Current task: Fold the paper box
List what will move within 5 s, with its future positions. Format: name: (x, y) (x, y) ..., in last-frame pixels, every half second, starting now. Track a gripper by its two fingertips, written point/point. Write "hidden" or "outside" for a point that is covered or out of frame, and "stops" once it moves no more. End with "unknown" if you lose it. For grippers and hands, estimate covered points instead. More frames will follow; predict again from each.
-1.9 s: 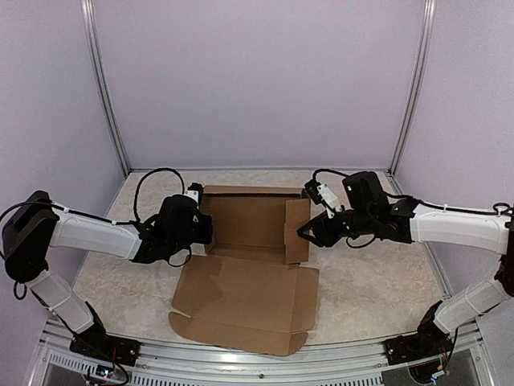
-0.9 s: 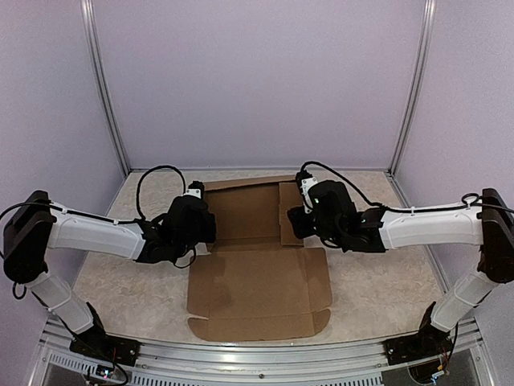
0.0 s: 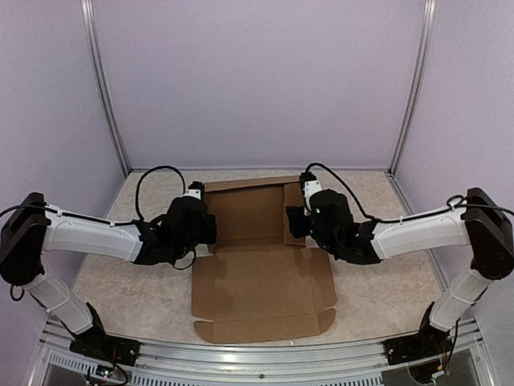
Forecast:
robot's right gripper: (288, 208)/(306, 205) (286, 209)/(309, 204) (290, 217)/(314, 213) (291, 229)/(312, 223) (288, 225)/(310, 219) (295, 221)/(313, 218) (309, 217)/(309, 217) (301, 219)/(311, 217) (296, 215)/(313, 211) (304, 208)/(311, 207) (310, 205)/(311, 205)

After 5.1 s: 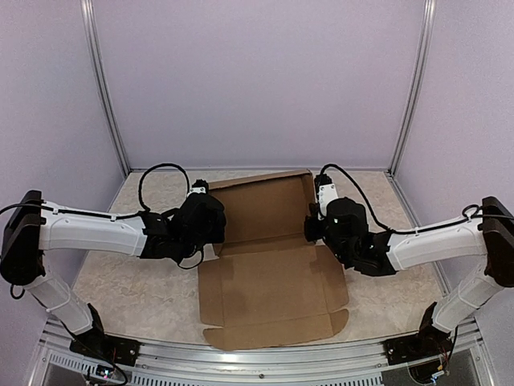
brown cardboard box: (269, 264) (269, 265) (269, 263) (266, 261) (265, 261) (262, 264) (269, 265) (268, 272) (263, 277) stops
robot's left gripper: (213, 221)/(214, 221) (214, 221)/(215, 221) (213, 221)/(214, 221) (210, 216)/(211, 216) (211, 215)/(212, 215) (205, 218)/(227, 219) (193, 210)/(220, 212) (196, 176)/(207, 177) (241, 172)/(241, 172) (269, 186)/(269, 186) (277, 192)/(277, 192)
robot's right gripper: (310, 206)/(310, 206) (301, 209)/(312, 207) (309, 206)/(310, 206) (308, 206)/(308, 206) (309, 207)/(310, 207) (304, 210)/(305, 210) (302, 205)/(303, 205) (291, 210)/(291, 210) (281, 216)/(282, 216) (283, 222)/(283, 221) (283, 224)/(284, 224)

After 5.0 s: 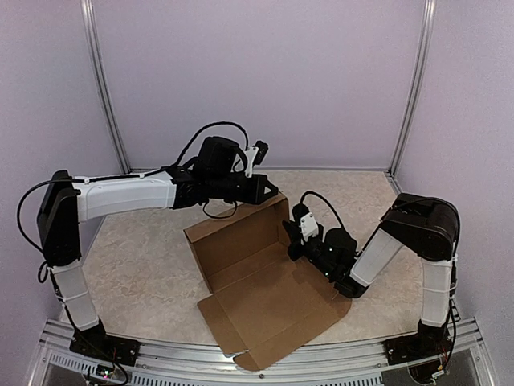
robot's left gripper: (277, 192)/(277, 192) (283, 201)/(283, 201) (283, 201)/(283, 201) (283, 202)/(284, 202) (284, 205)/(284, 205) stops
robot's right gripper: (283, 224)/(284, 224) (281, 232)/(286, 229) (278, 231)/(285, 226) (277, 225)/(281, 223) (281, 225)/(281, 225) (279, 219)/(286, 216) (281, 218)/(282, 218) (282, 226)/(289, 224) (283, 232)/(284, 232) (282, 232)/(284, 231) (281, 238)/(293, 233)

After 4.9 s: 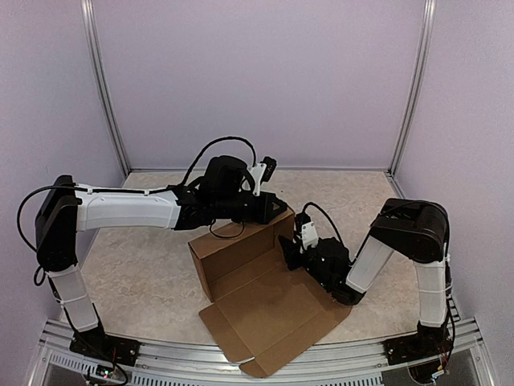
brown cardboard box: (267, 286) (267, 286) (267, 285) (266, 285) (265, 284) (266, 287) (268, 293) (271, 298) (271, 296) (272, 293) (272, 292)
robot's left gripper: (285, 209)/(286, 209) (285, 208)/(285, 208) (285, 208)/(285, 208) (282, 208)/(283, 208) (281, 208)/(282, 208) (237, 178)/(251, 180) (231, 204)/(231, 204) (260, 231)/(260, 231) (266, 231)/(266, 231) (269, 230)/(269, 230) (271, 229)/(271, 229)
robot's right gripper: (280, 237)/(292, 233) (280, 233)/(294, 227) (280, 218)/(281, 218) (277, 222)/(284, 219) (281, 225)/(281, 225) (283, 228)/(283, 228) (275, 234)/(276, 233) (272, 235)/(272, 235) (273, 234)/(273, 233) (276, 232)/(276, 232) (277, 231)/(278, 231)

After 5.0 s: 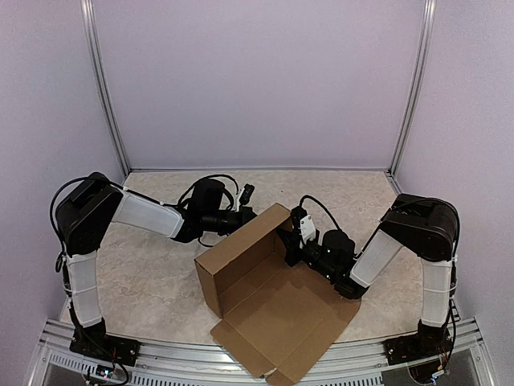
robot's left gripper: (271, 229)/(271, 229) (269, 231)/(269, 231) (236, 216)/(239, 215) (216, 194)/(222, 194) (227, 193)/(235, 194) (249, 199)/(256, 200) (260, 208)/(267, 208) (267, 213)/(273, 213) (269, 214)/(276, 214) (269, 213)/(275, 213) (230, 200)/(241, 199)
robot's right gripper: (277, 231)/(278, 231) (277, 232)/(277, 231) (276, 232)/(277, 232) (273, 233)/(286, 223) (275, 230)/(287, 221) (274, 229)/(284, 223) (272, 230)/(281, 223) (274, 230)/(282, 225) (277, 230)/(283, 227) (280, 230)/(281, 230) (278, 234)/(278, 233)

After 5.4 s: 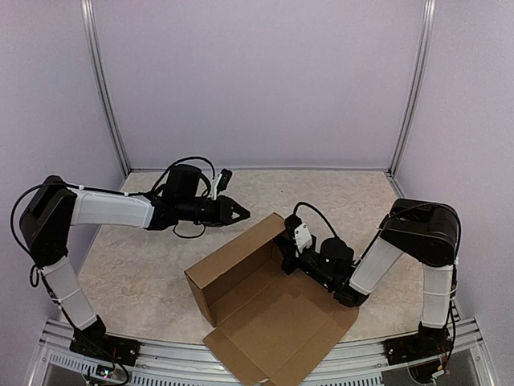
robot's left gripper: (245, 216)/(249, 215) (264, 241)/(265, 241) (265, 240)/(265, 240) (263, 238)/(263, 238) (263, 237)/(263, 237) (269, 242)/(269, 242) (272, 242)/(272, 242) (273, 240)/(273, 240) (276, 238)/(276, 238) (280, 236)/(280, 236) (273, 239)/(275, 237)
robot's right gripper: (273, 237)/(274, 237) (270, 238)/(271, 238) (270, 241)/(274, 238) (275, 250)/(280, 245) (280, 248)/(283, 246) (280, 246)/(280, 246) (279, 247)/(279, 247) (279, 246)/(279, 246) stops

